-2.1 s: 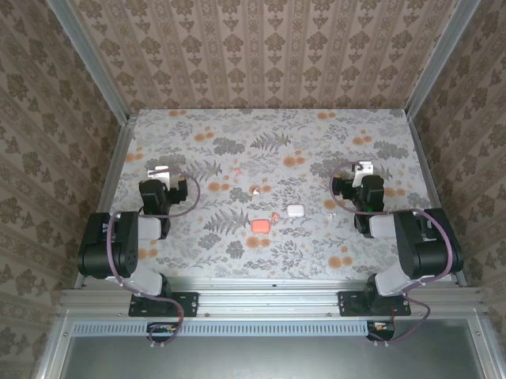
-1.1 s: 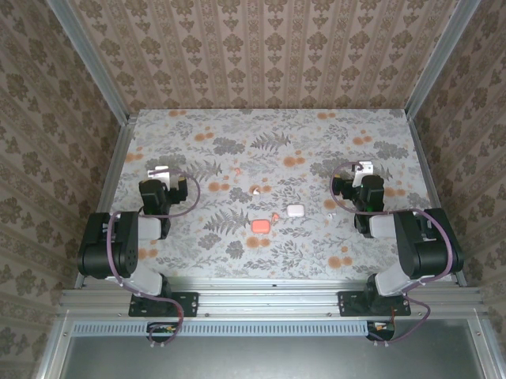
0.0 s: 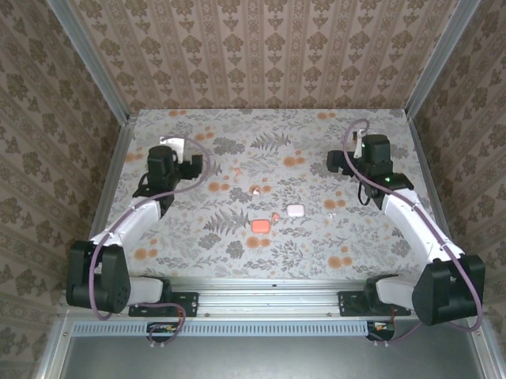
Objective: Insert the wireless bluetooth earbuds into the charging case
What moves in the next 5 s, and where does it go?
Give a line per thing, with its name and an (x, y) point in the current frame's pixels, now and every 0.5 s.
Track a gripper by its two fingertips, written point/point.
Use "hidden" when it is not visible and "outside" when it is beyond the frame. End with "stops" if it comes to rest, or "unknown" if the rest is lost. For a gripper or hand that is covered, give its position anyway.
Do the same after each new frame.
white charging case: (296, 211) (296, 211) (296, 211) (296, 211) (296, 211) hidden hidden hidden (259, 191) (258, 193) (259, 195)
robot's left gripper: (170, 153)/(196, 156) (195, 188)/(218, 190) (194, 200)/(217, 200) (196, 202)/(218, 202) (196, 203)/(219, 203) (206, 200)/(225, 202) (236, 202)/(249, 215) (248, 194)/(259, 210) (253, 189)/(263, 202) (256, 189)/(261, 196) (253, 190)/(257, 194)
robot's right gripper: (333, 156)/(363, 157) (296, 200)/(324, 197) (289, 209)/(313, 206) (287, 212)/(310, 210) (288, 213)/(306, 211) (289, 207)/(304, 206) (272, 190)/(283, 193) (258, 187)/(266, 190) (253, 190)/(260, 193) (252, 191)/(260, 193) (260, 188)/(272, 187)

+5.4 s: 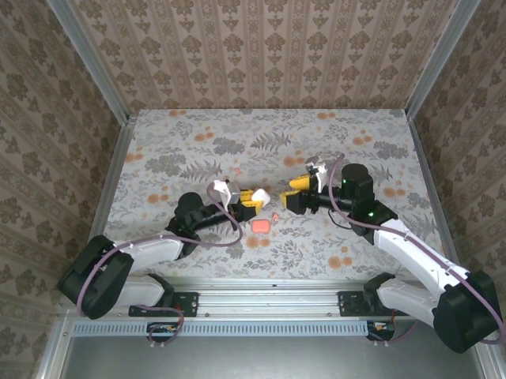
white charging case: (260, 197) (265, 203) (267, 206) (268, 208) (277, 213) (272, 219) (270, 221) (271, 218) stops
robot's left gripper: (260, 198)/(262, 202) (265, 203)/(266, 208) (267, 206)/(268, 211) (268, 203)/(270, 216) (260, 205)/(265, 223) (263, 213)/(266, 230) (265, 219)/(267, 229) (267, 220)/(268, 224) (268, 213)/(269, 218) (267, 210)/(268, 224) (267, 215)/(268, 227)
robot's right gripper: (280, 195)/(289, 184) (278, 212)/(279, 195) (273, 215)/(271, 202) (273, 213)/(273, 209) (282, 216)/(282, 211) (278, 224)/(277, 219) (275, 225)/(275, 220) (280, 225)/(279, 211) (280, 222)/(279, 209) (279, 215)/(279, 211) (279, 219)/(278, 214)

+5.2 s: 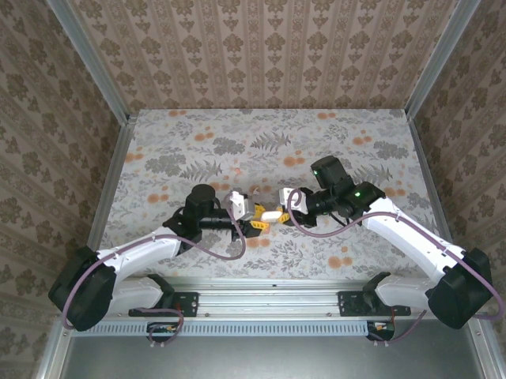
white charging case: (271, 216) (271, 215) (271, 214) (268, 209) (255, 195) (235, 183) (212, 178) (204, 180) stops
white earbud: (256, 192) (256, 192) (256, 192) (256, 192) (256, 192) (256, 192) (256, 192) (256, 192) (256, 192) hidden (261, 201)
robot's left gripper: (268, 216)/(269, 226) (268, 216)/(269, 222) (268, 217)/(269, 222) (268, 216)/(269, 221) (260, 206)/(261, 211) (233, 189)/(236, 191) (209, 184)/(213, 186) (202, 186)/(206, 187) stops
robot's right gripper: (278, 218)/(278, 214) (278, 219)/(277, 214) (274, 219)/(273, 206) (278, 207)/(279, 194) (278, 197)/(281, 185) (273, 174)/(281, 167) (249, 175)/(259, 169) (240, 187)/(249, 184) (244, 194)/(253, 190) (252, 203)/(261, 198) (257, 187)/(268, 181)

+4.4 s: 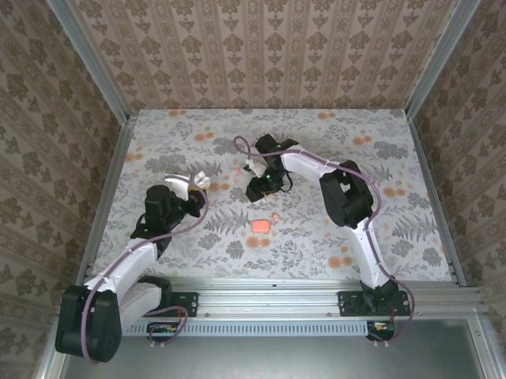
white charging case: (202, 181) (202, 181) (202, 182) (202, 183) (202, 183) (207, 185) (218, 190) (247, 186) (262, 183) stops
robot's left gripper: (201, 187)/(205, 188) (201, 187)/(205, 188) (201, 189)/(205, 190) (201, 190)/(205, 191) (201, 190)/(205, 191) (201, 190)/(205, 191) (214, 196)/(218, 197) (248, 193)/(250, 195) (262, 188)/(264, 191) stops
robot's right gripper: (251, 201)/(260, 197) (257, 189)/(268, 183) (254, 194)/(266, 188) (255, 201)/(266, 196) (258, 202)/(266, 198) (259, 201)/(264, 198) (267, 199)/(273, 196) (277, 184)/(282, 182) (273, 175)/(277, 173) (266, 176)/(270, 172) (260, 179)/(263, 175)

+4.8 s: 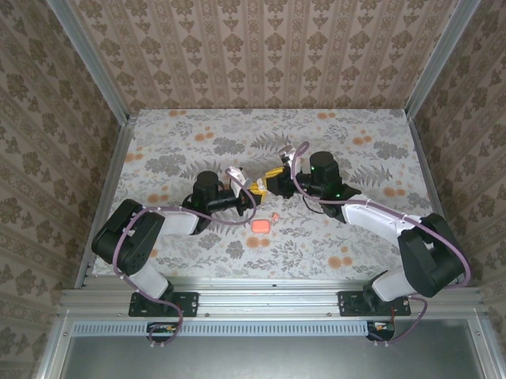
robot's right gripper: (262, 179)/(266, 175) (257, 181)/(261, 177) (256, 183)/(259, 179) (255, 186)/(259, 180) (254, 187)/(260, 179) (264, 175)/(274, 169) (258, 182)/(277, 186) (254, 185)/(274, 190) (263, 180)/(281, 186) (269, 177)/(286, 183) (258, 184)/(275, 191)

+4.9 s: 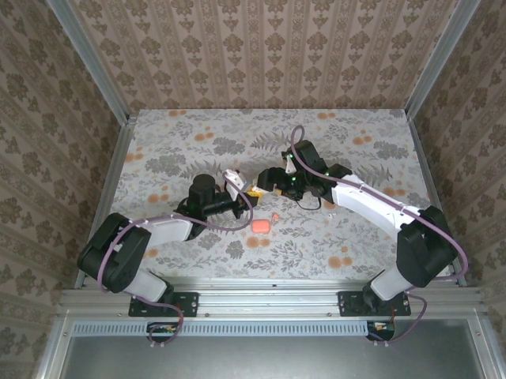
robot's right gripper: (259, 185)/(276, 191) (255, 186)/(273, 192) (253, 187)/(270, 193) (253, 188)/(269, 193) (255, 184)/(272, 189) (251, 185)/(270, 190) (250, 187)/(270, 192) (253, 186)/(273, 191) (255, 186)/(274, 190) (264, 176)/(274, 179) (256, 178)/(262, 180)

